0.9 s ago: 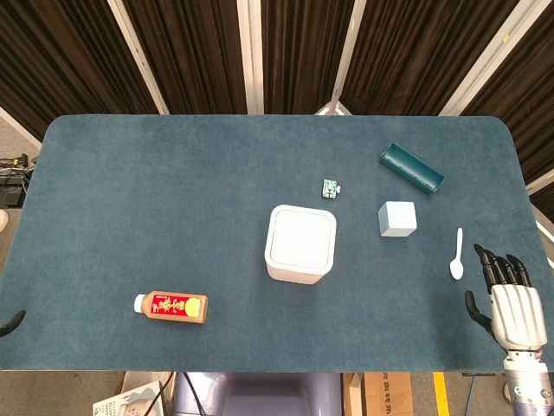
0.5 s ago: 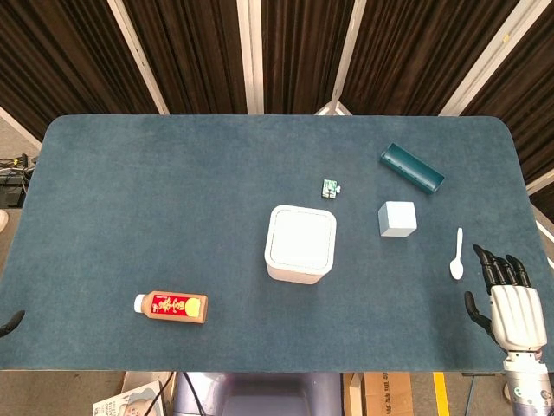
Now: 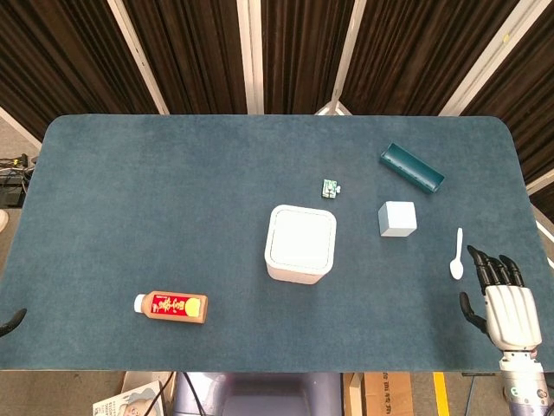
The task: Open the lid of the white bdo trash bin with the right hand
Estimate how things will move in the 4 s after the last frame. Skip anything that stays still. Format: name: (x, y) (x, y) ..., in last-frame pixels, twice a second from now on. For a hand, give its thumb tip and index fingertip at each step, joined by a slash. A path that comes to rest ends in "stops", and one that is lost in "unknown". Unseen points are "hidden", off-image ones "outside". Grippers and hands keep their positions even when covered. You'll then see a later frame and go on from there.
right robot hand: (462, 293)/(469, 246) (427, 294)/(422, 246) (391, 292)/(373, 245) (369, 295)/(348, 251) (350, 297)/(325, 255) (337, 296)/(311, 255) (341, 289)/(318, 247) (377, 286)/(366, 236) (420, 289)/(421, 232)

